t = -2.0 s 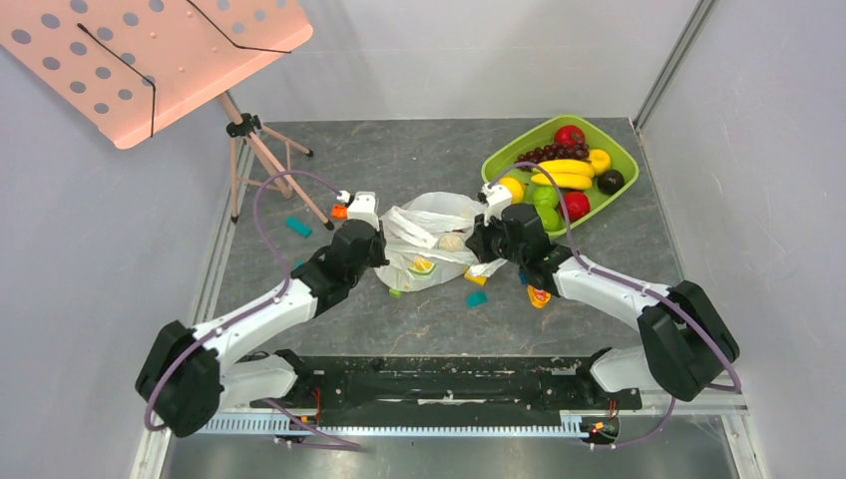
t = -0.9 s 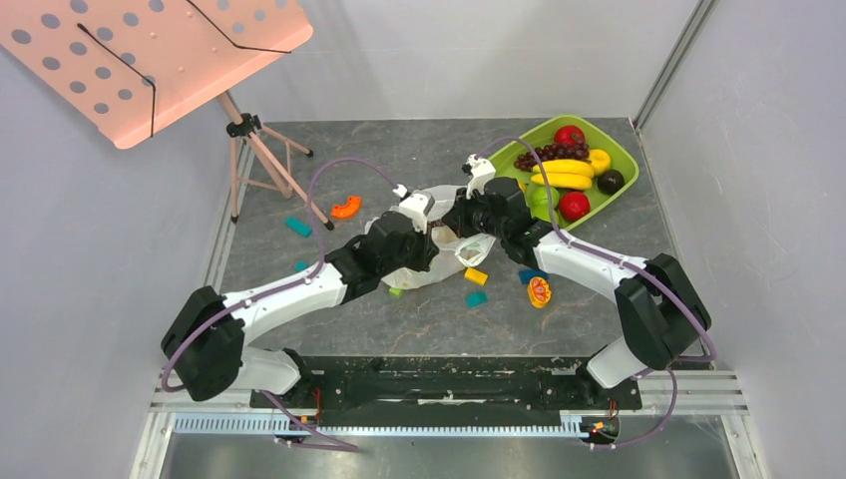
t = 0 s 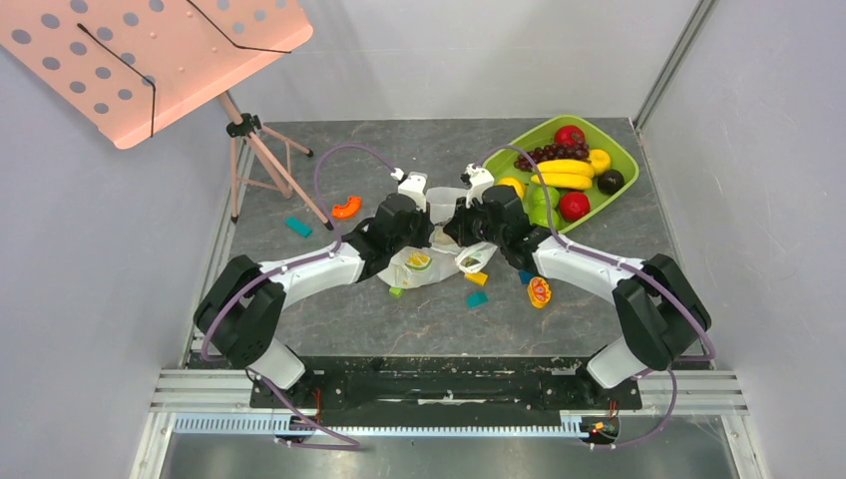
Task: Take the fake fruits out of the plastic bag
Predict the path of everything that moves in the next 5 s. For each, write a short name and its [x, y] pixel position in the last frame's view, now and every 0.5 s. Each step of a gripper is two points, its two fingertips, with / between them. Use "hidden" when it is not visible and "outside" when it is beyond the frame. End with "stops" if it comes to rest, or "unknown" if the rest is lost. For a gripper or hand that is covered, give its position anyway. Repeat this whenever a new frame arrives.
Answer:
white plastic bag: [435, 239] [431, 242] [434, 249] [438, 258] [442, 264] [444, 263] [448, 261] [449, 259] [448, 259] [448, 270] [451, 282]
red lychee bunch: hidden hidden hidden hidden [448, 260] [446, 258] [446, 259] [449, 261] [449, 262] [451, 270] [453, 278]
yellow block: [476, 277] [476, 277] [479, 287] [482, 299] [486, 309] [492, 307] [492, 307] [492, 307] [492, 307] [492, 307] hidden
teal block: [476, 299] [476, 299] [481, 307] [486, 315] [490, 323] stops
robot's left gripper: [433, 227]/[433, 227] [433, 230]/[433, 230] [428, 230]/[428, 230] [424, 221]/[424, 221] [426, 238]/[426, 238] [434, 258]/[434, 258] [437, 269]/[437, 269] [439, 273]/[439, 273] [435, 275]/[435, 275] [432, 257]/[432, 257] [438, 246]/[438, 246]
robot's right gripper: [445, 228]/[445, 228] [431, 213]/[431, 213] [438, 228]/[438, 228] [448, 260]/[448, 260] [461, 277]/[467, 274] [449, 254]/[465, 249] [449, 250]/[469, 246] [450, 244]/[459, 242] [451, 243]/[452, 243] [447, 246]/[447, 246] [443, 259]/[444, 258]

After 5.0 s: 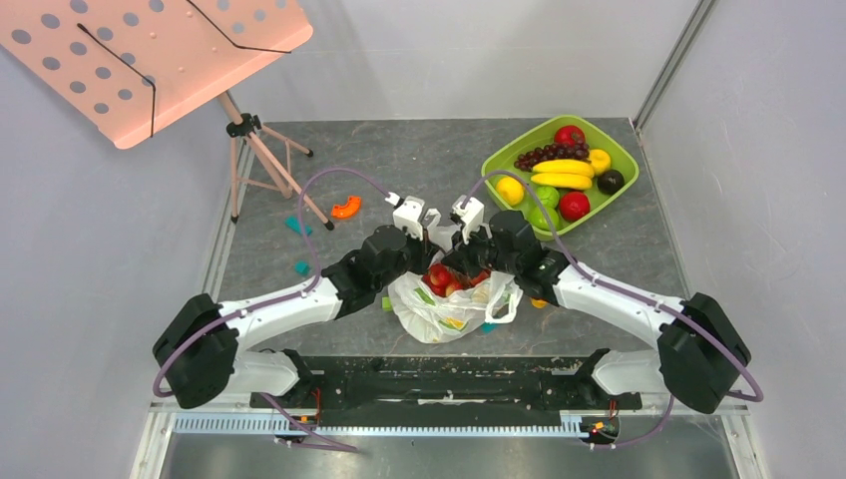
white plastic bag: [451, 282] [453, 282] [461, 279] [465, 279] stops
red lychee bunch: [453, 278] [456, 273] [451, 241] [470, 193] [495, 148] [551, 158] [561, 185] [564, 194] stops
robot's left gripper: [438, 246]/[438, 246] [437, 252]/[437, 252] [434, 249]/[434, 249] [431, 248]/[431, 248] [429, 253]/[429, 253] [423, 250]/[423, 250] [421, 252]/[421, 252] [419, 252]/[419, 252] [420, 252]/[420, 252] [425, 250]/[425, 250] [432, 251]/[432, 251]
robot's right gripper: [443, 259]/[444, 258] [446, 248]/[447, 247] [454, 201]/[455, 201] [446, 156]/[446, 156] [508, 100]/[509, 100] [576, 115]/[577, 115] [576, 151]/[580, 152] [572, 156]/[596, 163] [566, 122]/[593, 128] [455, 222]/[461, 219] [459, 269]/[461, 268]

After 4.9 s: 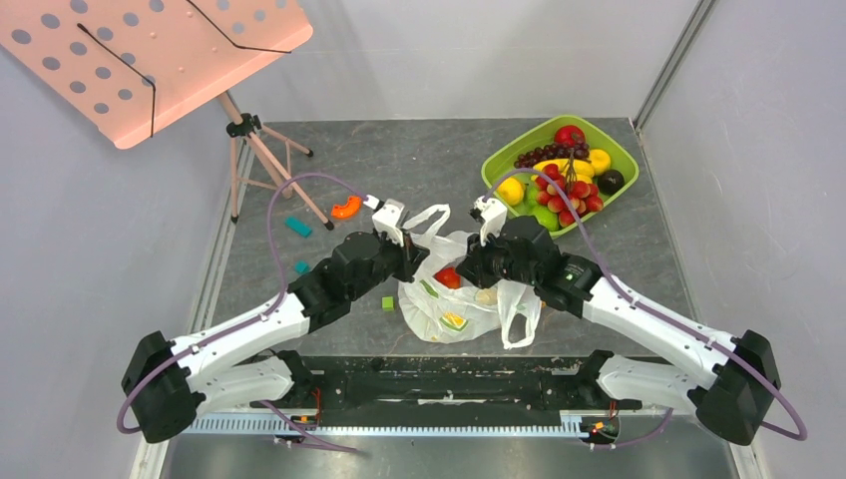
white plastic bag: [468, 282] [467, 283] [474, 289] [475, 300] stops
robot's left gripper: [429, 250]/[429, 250] [467, 274]/[467, 274] [472, 299]/[472, 299] [458, 332]/[458, 332] [453, 338]/[453, 338] [452, 342]/[452, 342] [451, 342]/[451, 342] [450, 343]/[450, 343] [448, 339]/[448, 339] [446, 334]/[446, 334] [444, 332]/[444, 332]
robot's right gripper: [457, 269]/[458, 267] [480, 274]/[481, 273] [487, 290]/[489, 289] [483, 306]/[497, 300] [467, 312]/[486, 301] [454, 315]/[477, 302] [449, 317]/[473, 305] [451, 313]/[467, 305] [450, 305]/[466, 295] [454, 320]/[466, 306] [461, 233]/[479, 223]

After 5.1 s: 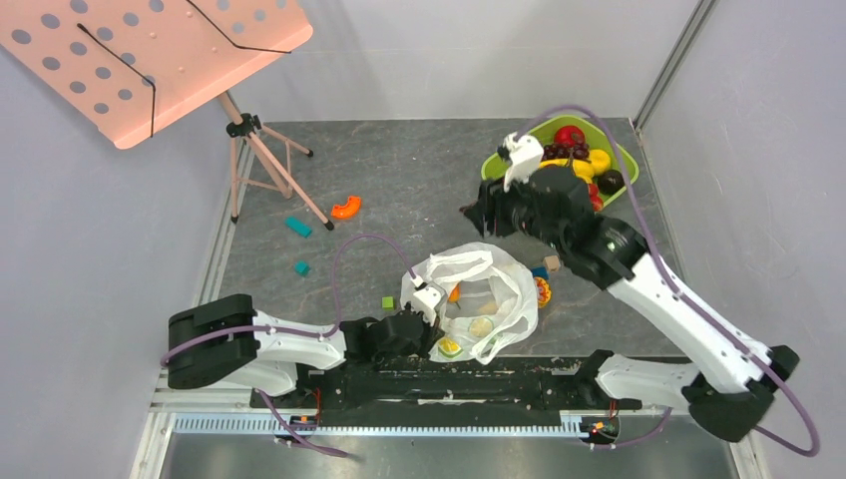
robot's right gripper: [468, 209]/[488, 201] [495, 165]/[515, 161] [505, 160]/[523, 157] [509, 166]/[526, 163] [509, 167]/[533, 162] [514, 150]/[541, 146] [491, 197]/[511, 190] [471, 278]/[479, 272] [461, 306]/[468, 301] [452, 300]/[470, 292] [447, 297]/[472, 286]

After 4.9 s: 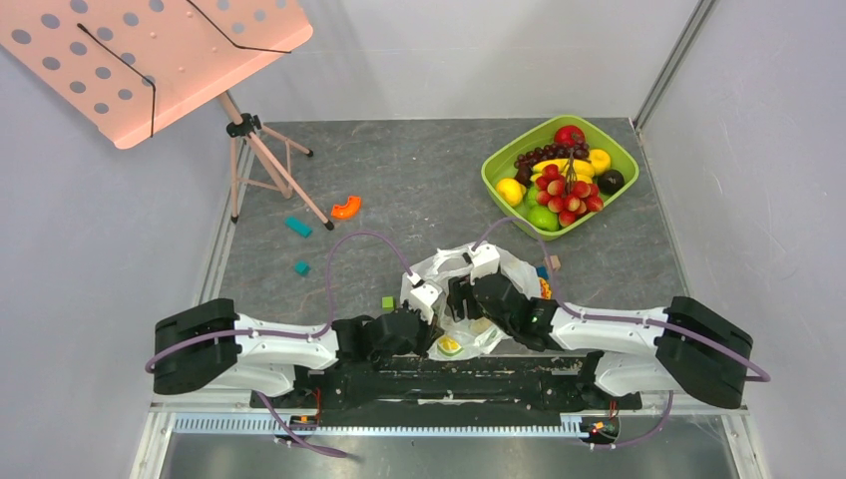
red-orange pear: hidden hidden hidden [455, 291] [457, 296] [460, 305] [453, 296] [445, 278] [450, 219] [475, 186] [498, 165]
robot's right gripper: [448, 297]/[473, 287] [445, 297]/[467, 287] [451, 293]/[461, 288] [450, 293]/[460, 288] [458, 305]/[468, 299] [469, 325]/[478, 318] [460, 314]/[468, 307] [452, 297]/[461, 290] [454, 240]/[465, 234] [489, 186]/[501, 183] [508, 176]/[519, 174]

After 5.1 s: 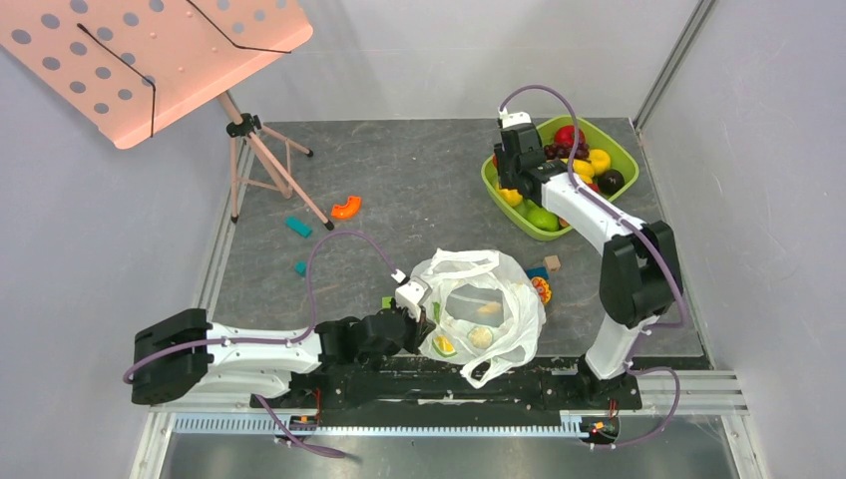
robot's left gripper: [435, 324]/[435, 324] [434, 324]/[434, 324] [433, 323]/[433, 323] [433, 318]/[433, 318] [463, 314]/[463, 314] [473, 326]/[473, 326] [479, 339]/[479, 339] [480, 343]/[480, 343] [466, 319]/[466, 319] [437, 322]/[437, 322] [427, 314]/[427, 314]
robot's right gripper: [509, 176]/[520, 174] [514, 176]/[525, 174] [512, 177]/[536, 172] [497, 203]/[527, 195] [500, 268]/[514, 258] [494, 311]/[496, 310] [509, 332]/[510, 331] [508, 334]/[511, 334] [488, 297]/[504, 288] [493, 292]/[524, 273] [505, 297]/[532, 281]

